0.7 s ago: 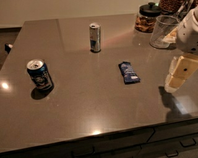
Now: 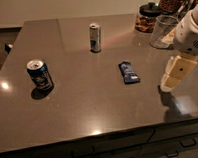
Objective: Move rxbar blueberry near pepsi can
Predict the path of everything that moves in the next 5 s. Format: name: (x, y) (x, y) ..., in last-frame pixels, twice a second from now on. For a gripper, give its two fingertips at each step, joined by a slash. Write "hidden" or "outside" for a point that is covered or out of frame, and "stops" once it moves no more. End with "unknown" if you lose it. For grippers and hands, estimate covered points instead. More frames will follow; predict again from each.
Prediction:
robot gripper: (165, 89)/(163, 40) (153, 88)/(159, 44) (138, 87)/(150, 49) (123, 86)/(139, 55) (116, 84)/(133, 57) (113, 81)/(130, 58) (115, 79)/(131, 58) (120, 78)/(132, 60) (123, 77)/(131, 64) (126, 75)/(131, 68) (125, 76)/(128, 69)

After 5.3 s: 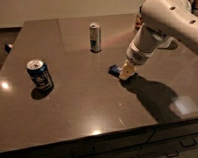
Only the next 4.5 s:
dark blue snack bar: (123, 73) (109, 79) (94, 86) (93, 87) (88, 88) (73, 91) (68, 93) (67, 94) (67, 98) (68, 100)
robot gripper: (123, 78)/(125, 70) (111, 84)/(112, 75) (98, 90)/(98, 81) (97, 91)/(96, 81) (92, 92)/(91, 83) (77, 95)/(77, 85) (73, 96)/(71, 87) (72, 98)/(71, 87) (72, 102)/(71, 90) (73, 111)/(70, 82)

